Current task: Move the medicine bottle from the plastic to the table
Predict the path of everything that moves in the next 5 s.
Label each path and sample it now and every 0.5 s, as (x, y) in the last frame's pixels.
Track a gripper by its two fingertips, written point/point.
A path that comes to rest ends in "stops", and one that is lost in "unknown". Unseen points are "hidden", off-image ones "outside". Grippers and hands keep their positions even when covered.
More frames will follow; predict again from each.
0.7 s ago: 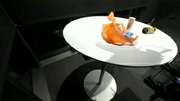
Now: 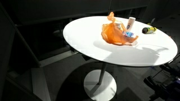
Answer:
gripper: outside outside outside/(161, 2) (153, 4)/(143, 7) (150, 5)/(140, 8) (146, 9)/(137, 12) (137, 16)/(130, 19) (129, 20)/(122, 23) (123, 21)/(117, 25) (119, 24)/(114, 27) (117, 23)/(115, 25)

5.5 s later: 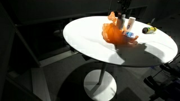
white medicine bottle: (121, 22) (129, 11) (138, 3) (142, 7) (142, 13) (141, 19) (140, 26) stops
gripper: (122, 17)/(120, 18) (132, 5)/(128, 6) outside (147, 1)/(142, 1) (146, 10)/(141, 10) (143, 18)/(139, 18) (144, 22)/(139, 22) (146, 20)/(137, 20) (151, 14)/(142, 15) (165, 5)/(156, 6) outside

